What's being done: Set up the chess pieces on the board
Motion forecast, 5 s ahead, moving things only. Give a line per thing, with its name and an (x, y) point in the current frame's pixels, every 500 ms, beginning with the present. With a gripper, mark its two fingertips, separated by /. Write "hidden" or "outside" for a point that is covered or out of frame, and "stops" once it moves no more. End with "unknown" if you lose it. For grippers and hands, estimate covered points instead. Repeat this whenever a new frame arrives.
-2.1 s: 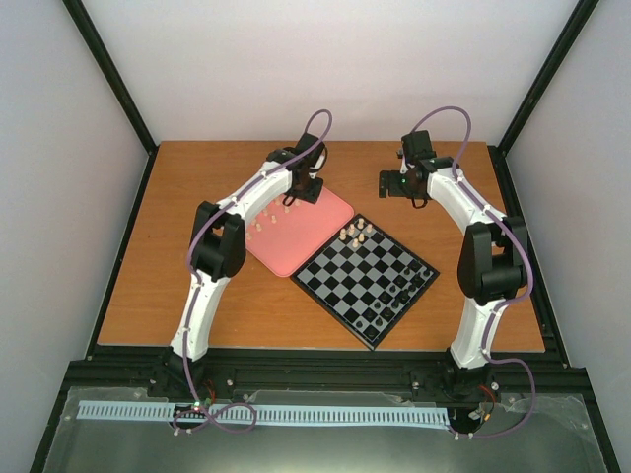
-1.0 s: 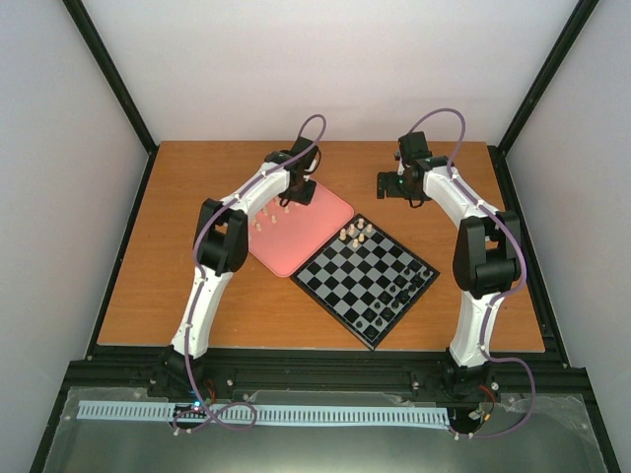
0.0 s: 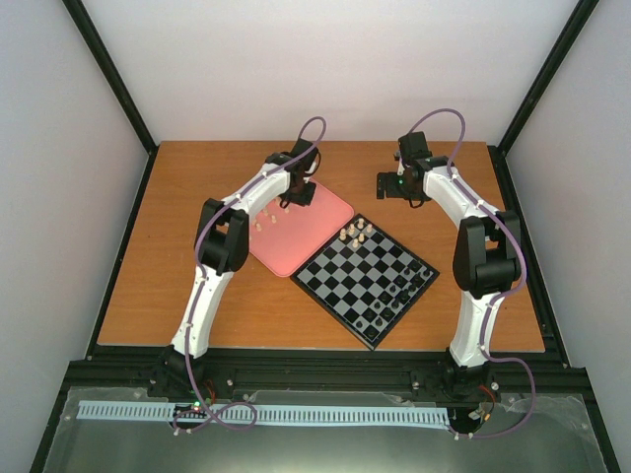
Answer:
robot's left gripper: (294, 198)/(301, 200) (296, 201)/(299, 201) (300, 212)/(303, 213) (331, 243)/(333, 244) (345, 248)/(348, 249) (347, 249)/(349, 250) (347, 249)/(349, 250) (345, 249)/(351, 251) (340, 250)/(351, 254) (315, 210)/(331, 215) (287, 195)/(302, 198)

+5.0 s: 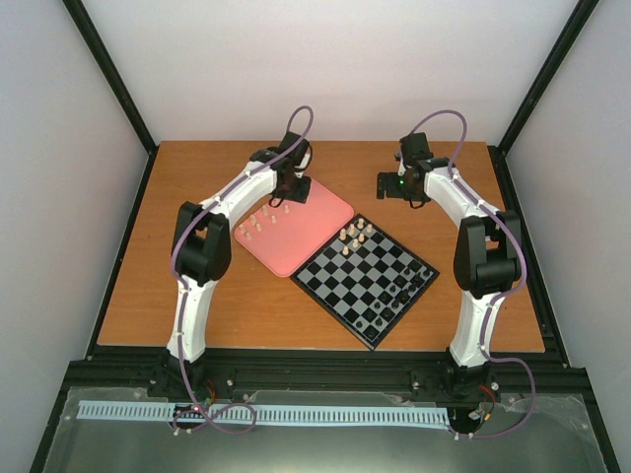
robot's left gripper: (289, 193)/(303, 196) (280, 202)/(294, 204) (281, 210)/(293, 212) (280, 207)/(293, 209) (285, 209)/(289, 209) (288, 212)/(291, 212) (325, 244)/(329, 245) (331, 256)/(335, 257) (338, 256)/(342, 258) stops

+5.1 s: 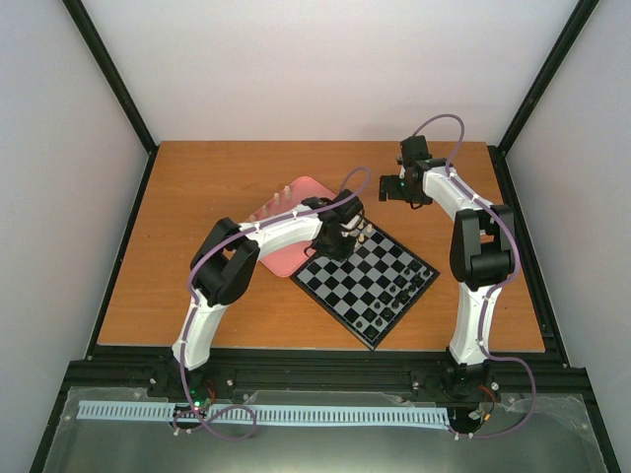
robot's left gripper: (339, 257)/(345, 259) (335, 256)/(344, 260) (330, 249)/(346, 256) (281, 214)/(300, 218) (268, 222)/(287, 224) (265, 219)/(282, 221) (269, 219)/(280, 220) (273, 220)/(276, 221) (276, 223)/(278, 224) (320, 251)/(323, 252) (329, 263)/(331, 264)

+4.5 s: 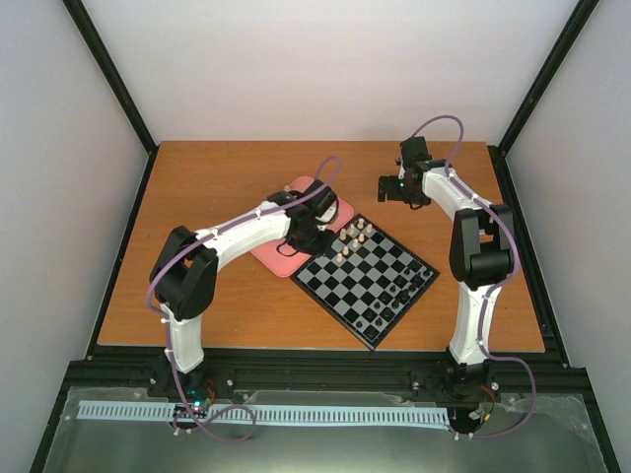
robot's left gripper: (320, 251)/(322, 252) (329, 263)/(331, 264) (330, 268)/(332, 269) (328, 268)/(334, 270) (315, 261)/(337, 269) (267, 227)/(290, 230) (255, 233)/(277, 235) (255, 228)/(274, 229) (252, 229)/(269, 230) (255, 229)/(266, 229) (257, 228)/(264, 228)

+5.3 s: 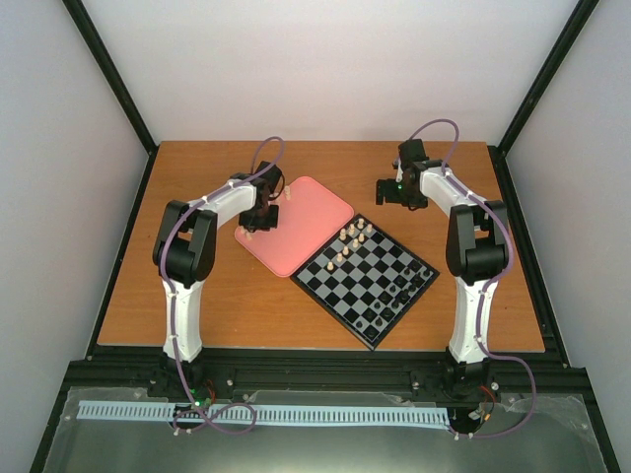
robot's left gripper: (258, 228)/(262, 228) (263, 229)/(267, 229) (317, 258)/(321, 259) (314, 275)/(318, 276) (320, 278)/(323, 279) (322, 277)/(326, 278) (319, 275)/(329, 278) (303, 257)/(330, 266) (241, 233)/(268, 231) (239, 236)/(258, 233) (246, 239)/(255, 237)
robot's right gripper: (378, 200)/(408, 203) (378, 200)/(408, 203) (378, 200)/(408, 203) (378, 197)/(409, 200) (379, 198)/(410, 201) (380, 196)/(411, 199) (382, 180)/(414, 183) (382, 177)/(414, 181) (368, 180)/(400, 182) (359, 187)/(391, 188) (359, 185)/(390, 185)

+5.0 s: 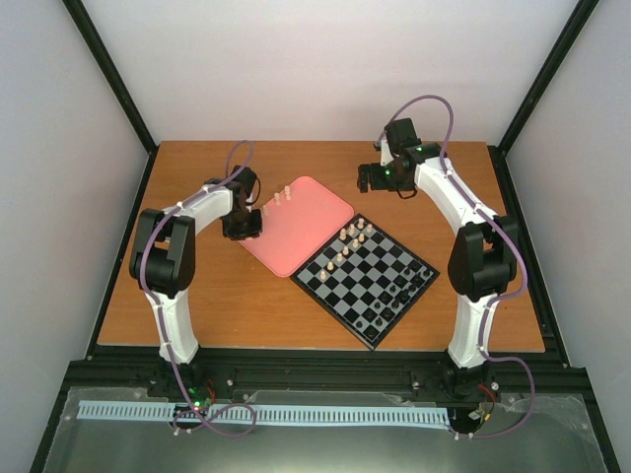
robot's left gripper: (246, 238)/(255, 237) (248, 238)/(253, 237) (250, 236)/(254, 235) (297, 252)/(301, 252) (308, 276)/(312, 276) (309, 286)/(313, 287) (312, 286)/(316, 287) (312, 286)/(318, 287) (312, 284)/(321, 287) (306, 271)/(324, 276) (277, 192)/(304, 194)
robot's right gripper: (359, 185)/(390, 185) (358, 187)/(390, 187) (358, 188)/(390, 187) (363, 177)/(395, 177) (368, 173)/(401, 173) (369, 177)/(402, 177) (369, 177)/(402, 177) (369, 177)/(402, 177) (369, 177)/(402, 177) (369, 177)/(402, 177) (368, 169)/(401, 169)

